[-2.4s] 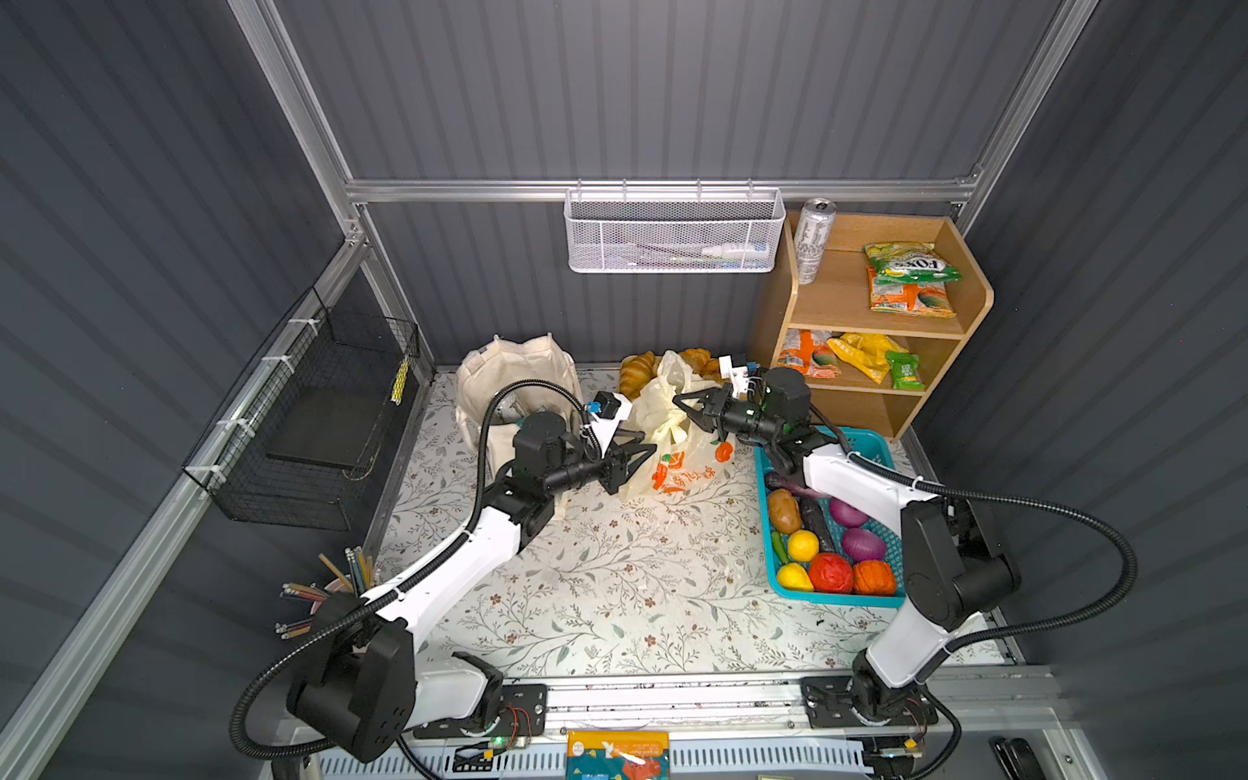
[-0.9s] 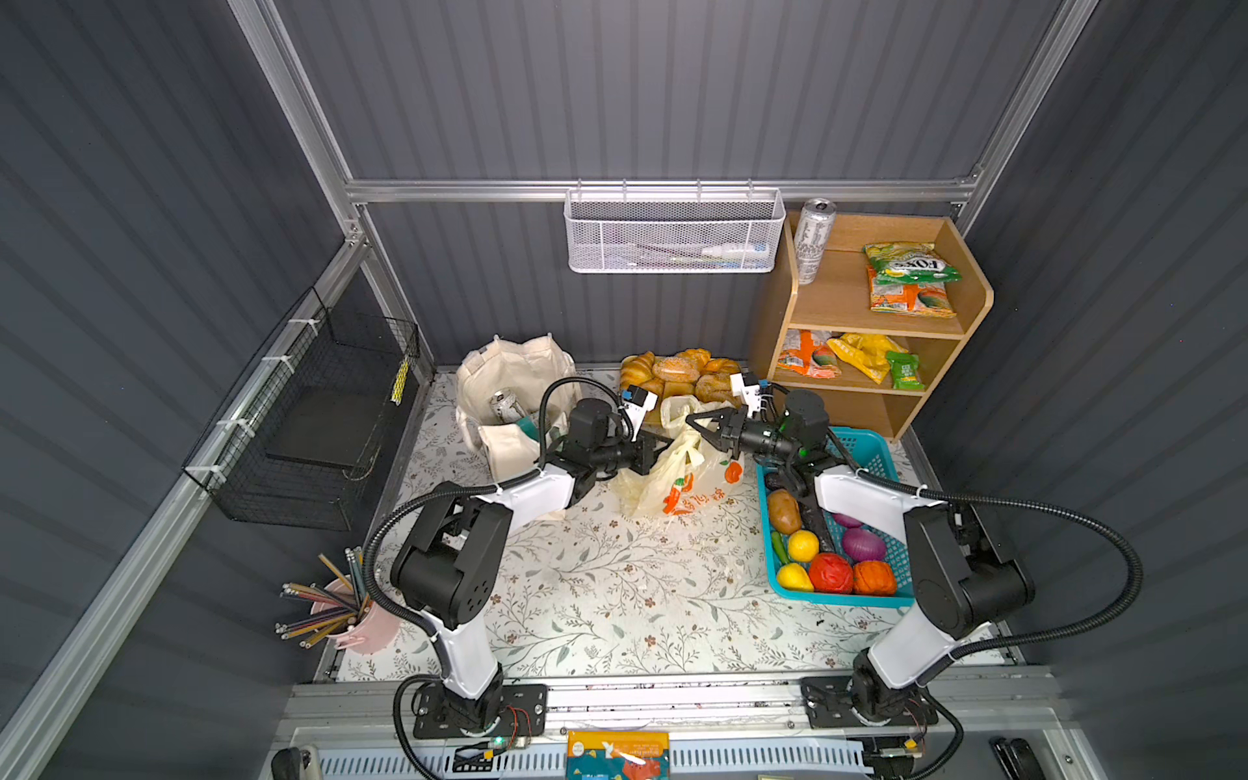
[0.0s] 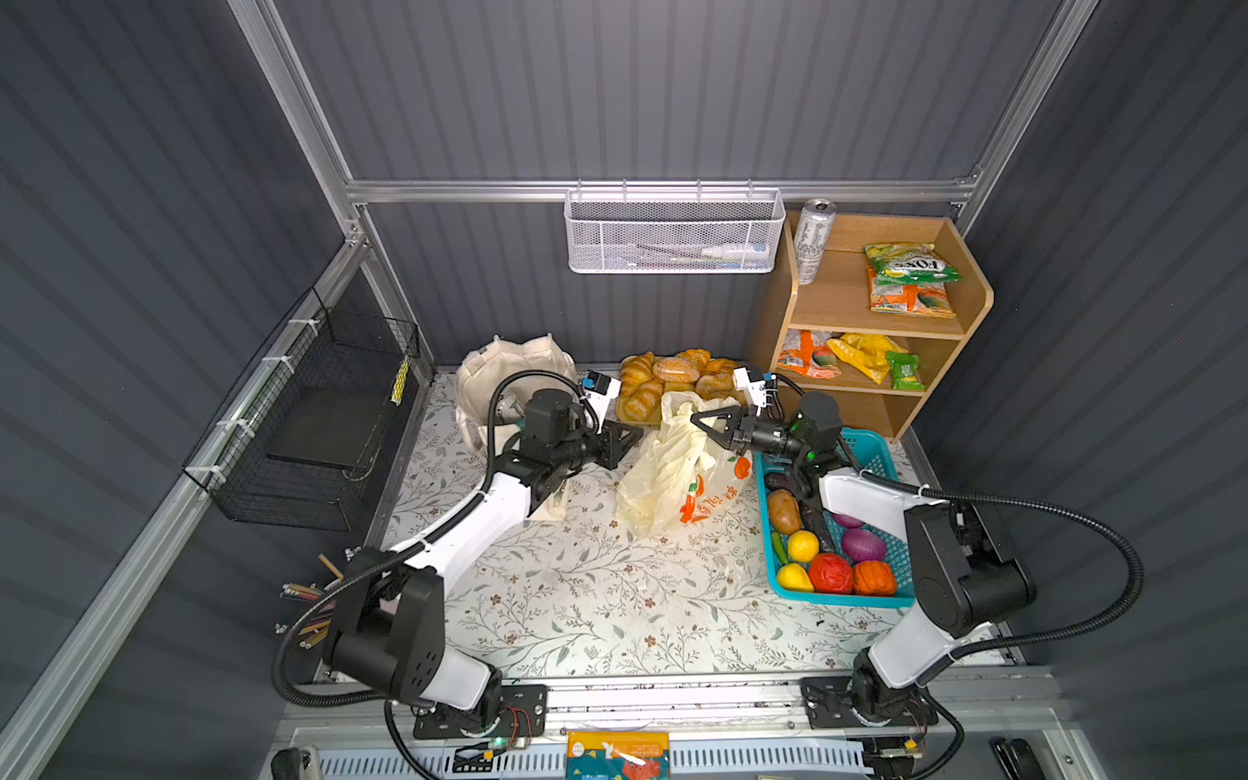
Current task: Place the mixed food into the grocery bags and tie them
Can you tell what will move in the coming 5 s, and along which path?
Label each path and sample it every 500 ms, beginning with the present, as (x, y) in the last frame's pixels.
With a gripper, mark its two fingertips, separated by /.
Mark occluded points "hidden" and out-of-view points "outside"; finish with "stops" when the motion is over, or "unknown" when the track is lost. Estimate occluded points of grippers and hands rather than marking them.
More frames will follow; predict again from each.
pale yellow plastic bag: (673, 468) (671, 466) (669, 472) (669, 473) (669, 474) (667, 475) (666, 475) (663, 477) (661, 478) (675, 470) (698, 456)
robot's left gripper: (640, 432)/(645, 434) (670, 363)/(679, 367) (689, 402)/(697, 405) (679, 403)/(695, 408) (684, 406)/(697, 408) (696, 409)/(696, 409) (689, 411)/(689, 412) (685, 415)/(685, 415) (685, 416)/(685, 416) (659, 393)/(659, 393) (633, 388)/(633, 387)
robot's right gripper: (691, 419)/(691, 420) (690, 421)/(690, 422) (690, 422)/(690, 422) (690, 422)/(690, 423) (690, 422)/(690, 423) (690, 422)/(690, 423) (710, 431)/(709, 441) (704, 458)/(704, 467) (689, 461)/(689, 467) (719, 453)/(719, 454) (750, 451)/(750, 452)

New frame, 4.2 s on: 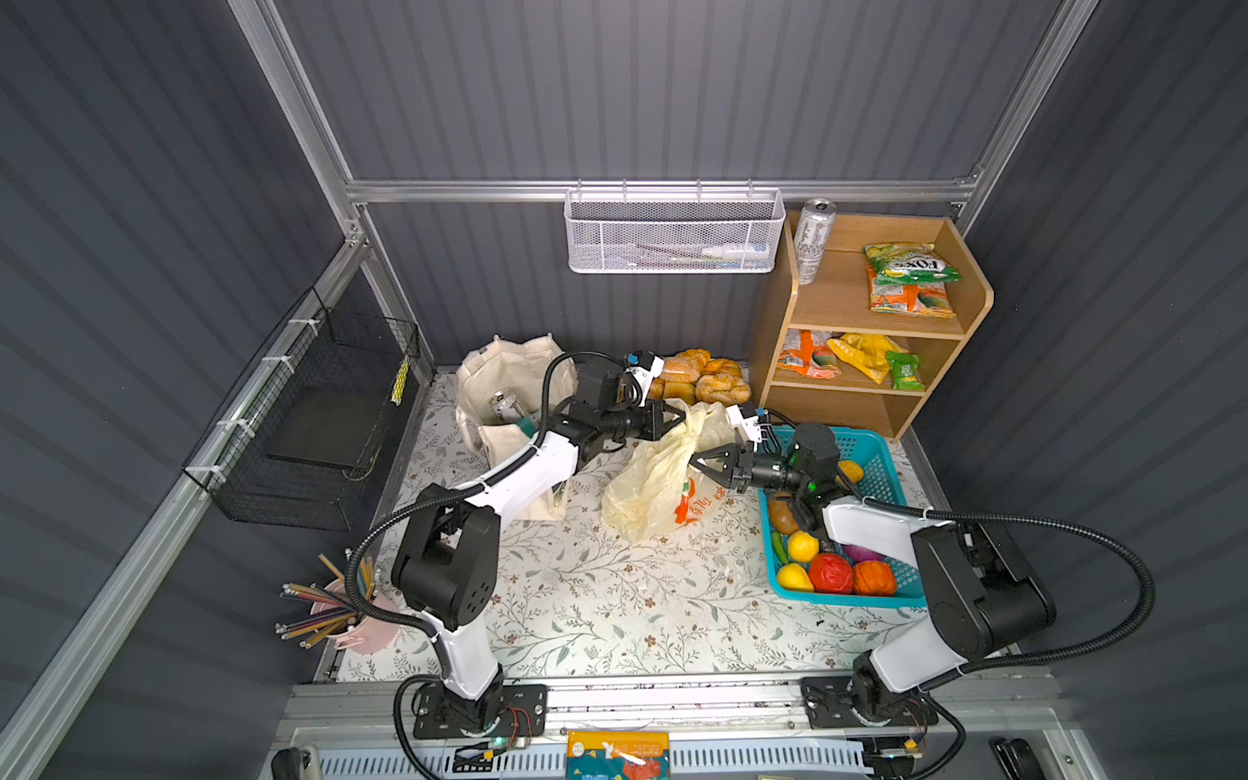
pale yellow plastic bag: (661, 478) (684, 464) (698, 460) (703, 464) (709, 463) (704, 467) stops
robot's left gripper: (684, 416)/(684, 416) (638, 379)/(638, 379) (633, 389)/(633, 389) (637, 403)/(637, 403) (629, 413)/(630, 413) (619, 403)/(620, 403) (612, 397)/(629, 397) (637, 436)/(654, 431) (641, 428)/(658, 419) (642, 414)/(659, 404) (657, 400)/(666, 395)
robot's right gripper: (689, 460)/(689, 461) (746, 452)/(746, 452) (746, 443)/(746, 443) (752, 424)/(752, 425) (771, 446)/(771, 447) (758, 446)/(759, 447) (756, 447)/(756, 448) stops

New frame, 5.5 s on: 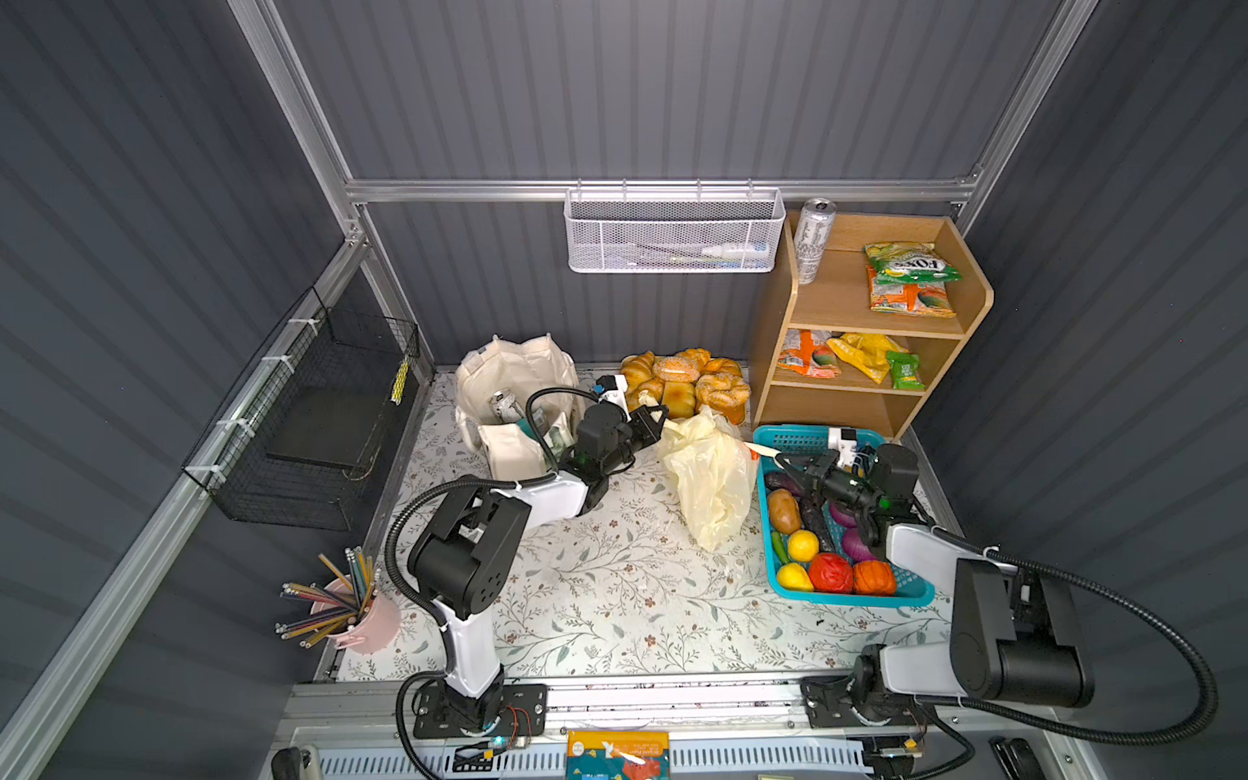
pale yellow plastic bag: (708, 474) (681, 476) (688, 485) (688, 488) (685, 492) (676, 498) (677, 472) (690, 417) (714, 399) (730, 396) (752, 378)
cream canvas tote bag: (521, 419) (519, 421) (519, 421) (519, 421) (519, 421) (519, 421) (521, 427) (526, 431) (525, 431) (548, 439) (603, 458)
robot's left gripper: (663, 408)/(663, 407) (647, 406)/(648, 406) (659, 415)/(659, 415) (659, 416)/(659, 416) (661, 416)/(661, 416) (657, 412)/(670, 410) (640, 337)/(682, 339) (556, 349)/(605, 353) (569, 403)/(600, 411) (609, 423)/(610, 423) (651, 421)/(672, 427)
robot's right gripper: (779, 458)/(779, 459) (778, 445)/(782, 463) (736, 419)/(759, 430) (688, 432)/(721, 435) (672, 454)/(707, 450) (686, 463)/(687, 463) (693, 446)/(694, 446) (722, 375)/(723, 375) (738, 381)/(739, 381) (759, 376)/(760, 376) (784, 366)/(786, 366)

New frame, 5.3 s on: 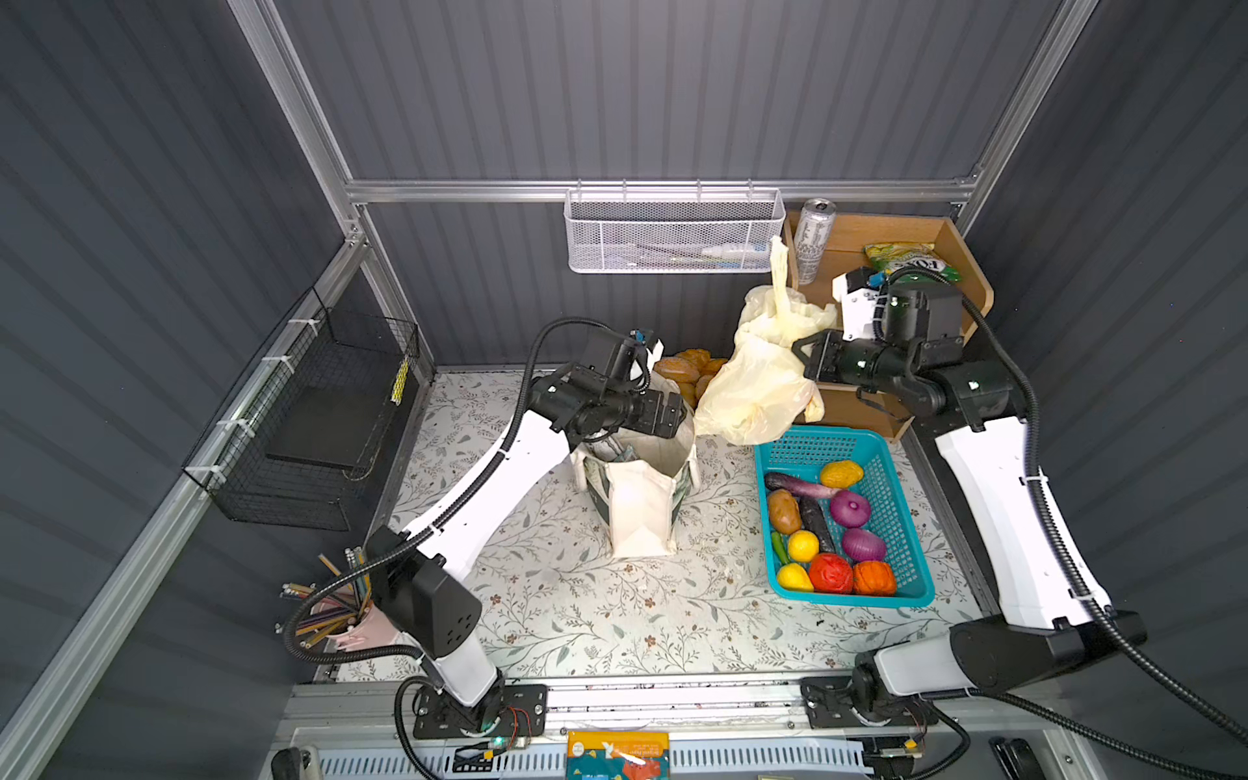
pale yellow plastic bag: (764, 367) (696, 331) (640, 385) (625, 420) stops
robot's left gripper: (637, 403)/(685, 415) (535, 355)/(591, 353) (513, 396)/(563, 381) (506, 407)/(554, 390) (505, 406)/(554, 388) (509, 401)/(557, 384) (514, 399)/(562, 382) (516, 394)/(564, 378) (515, 368)/(565, 357) (506, 366)/(559, 360) (501, 389)/(554, 385)
robot's right gripper: (793, 347)/(795, 347) (732, 294)/(733, 293) (645, 365)/(646, 364) (630, 434)/(631, 433) (637, 474)/(638, 474) (630, 433)/(646, 424) (603, 414)/(619, 409) (606, 425)/(624, 420) (647, 337)/(678, 330) (759, 362)/(795, 367) (809, 389)/(853, 403)

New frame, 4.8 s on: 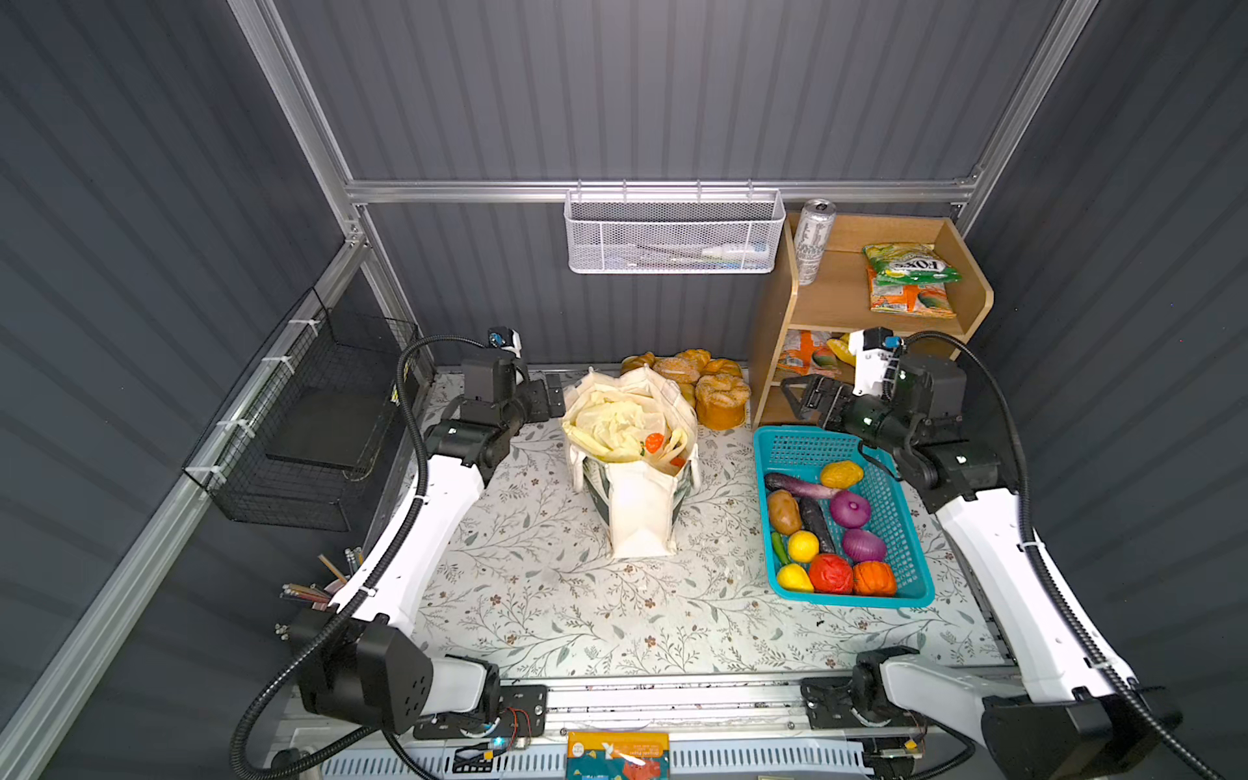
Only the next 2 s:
robot's left gripper: (504, 387)/(557, 382) (493, 404)/(547, 403) (457, 435)/(510, 432) (471, 490)/(519, 484) (491, 477)/(538, 477)
robot's right gripper: (783, 382)/(823, 391) (845, 405)/(895, 424) (866, 423)/(921, 443) (849, 450)/(904, 465) (813, 473)/(863, 479)

